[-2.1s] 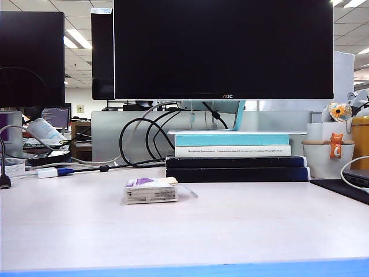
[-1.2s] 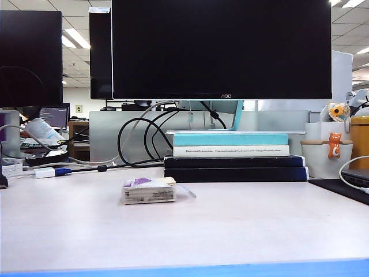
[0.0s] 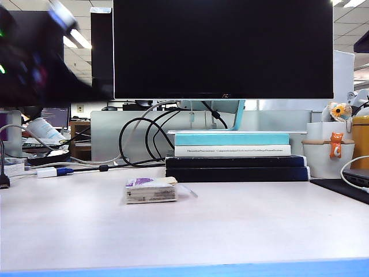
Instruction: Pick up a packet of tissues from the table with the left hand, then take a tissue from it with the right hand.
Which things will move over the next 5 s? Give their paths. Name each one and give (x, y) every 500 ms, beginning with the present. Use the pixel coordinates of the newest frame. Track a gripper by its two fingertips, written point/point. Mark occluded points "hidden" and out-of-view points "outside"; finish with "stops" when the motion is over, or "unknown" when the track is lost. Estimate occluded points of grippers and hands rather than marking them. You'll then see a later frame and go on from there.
white and purple tissue packet: (152, 191) (152, 191) (152, 191) (152, 191) (152, 191) (157, 182) (188, 143) (245, 106) (258, 78) (258, 84) (270, 81)
folded beige tissue: (153, 183) (153, 183) (153, 183) (153, 183) (154, 183) (160, 173) (190, 134) (249, 92) (258, 64) (259, 70) (271, 67)
left gripper: (112, 99)/(108, 96) (124, 156)/(122, 154) (145, 189)/(140, 176) (150, 197)/(141, 180) (157, 198)/(146, 182) (165, 183)/(158, 175) (193, 143)/(186, 138) (251, 105)/(240, 102) (263, 75)/(252, 76) (265, 82)/(253, 82) (278, 78)/(265, 78)
right gripper: (353, 47)/(355, 51) (339, 80)/(340, 84) (338, 79)/(339, 83) (338, 81)/(339, 85) (338, 81)/(339, 85) (335, 81)/(337, 85) (315, 65)/(317, 71) (292, 44)/(296, 62) (290, 50)/(297, 69) (290, 51)/(296, 67) (291, 54)/(297, 61)

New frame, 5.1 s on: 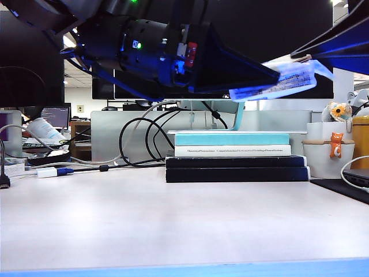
white and purple tissue packet: (272, 80) (230, 98) (196, 123) (169, 152) (159, 179) (154, 194) stops
folded beige tissue: (273, 67) (275, 83) (283, 122) (290, 170) (291, 188) (292, 198) stops
left gripper: (280, 77)/(268, 78) (235, 95)/(226, 94) (201, 118)/(193, 118) (175, 142)/(166, 144) (178, 152)/(151, 154) (162, 132)/(126, 134) (93, 92)/(55, 91) outside outside outside outside
right gripper: (291, 55)/(298, 59) (296, 71)/(300, 75) (299, 110)/(303, 114) (300, 154)/(304, 158) (288, 149)/(310, 170) (281, 128)/(314, 157) (305, 75)/(328, 89) outside outside outside outside

